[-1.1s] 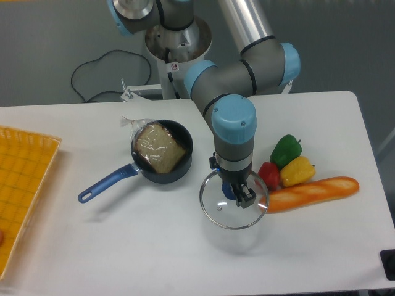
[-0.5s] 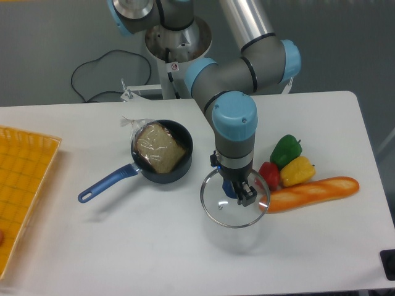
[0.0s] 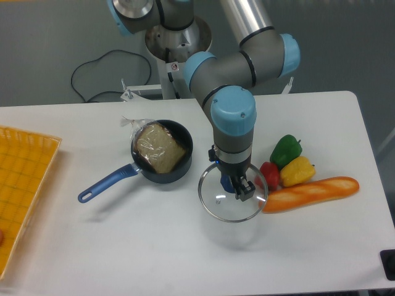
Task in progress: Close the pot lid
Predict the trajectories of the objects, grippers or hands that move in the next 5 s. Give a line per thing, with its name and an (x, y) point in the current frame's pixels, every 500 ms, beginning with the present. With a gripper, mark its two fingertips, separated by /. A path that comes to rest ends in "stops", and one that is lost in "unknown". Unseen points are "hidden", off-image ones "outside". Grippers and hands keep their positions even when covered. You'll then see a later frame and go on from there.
glass pot lid with blue knob: (233, 192) (226, 182) (210, 163) (194, 156) (179, 150) (164, 143) (163, 141) (161, 140) (160, 139) (158, 139) (156, 137)
gripper: (239, 195)/(227, 177) (232, 187)/(220, 169) (217, 167)/(206, 150) (190, 156)/(180, 139) (172, 152)/(161, 134) (169, 147)/(159, 129) (170, 145)/(159, 128) (168, 142)/(157, 125) (166, 143)/(156, 125) (164, 143)/(154, 125) (161, 143)/(151, 125)

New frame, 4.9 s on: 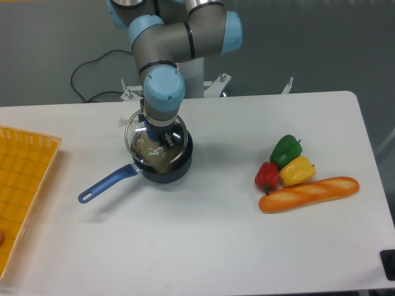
gripper: (161, 143)/(151, 126) (160, 140)/(150, 122) (162, 142)/(152, 124) (163, 144)/(153, 127) (163, 146)/(153, 128) (164, 148)/(153, 129) (166, 149)/(155, 128) (169, 150)/(156, 127) (171, 151)/(156, 126) (177, 152)/(161, 125) (213, 164)/(191, 138)

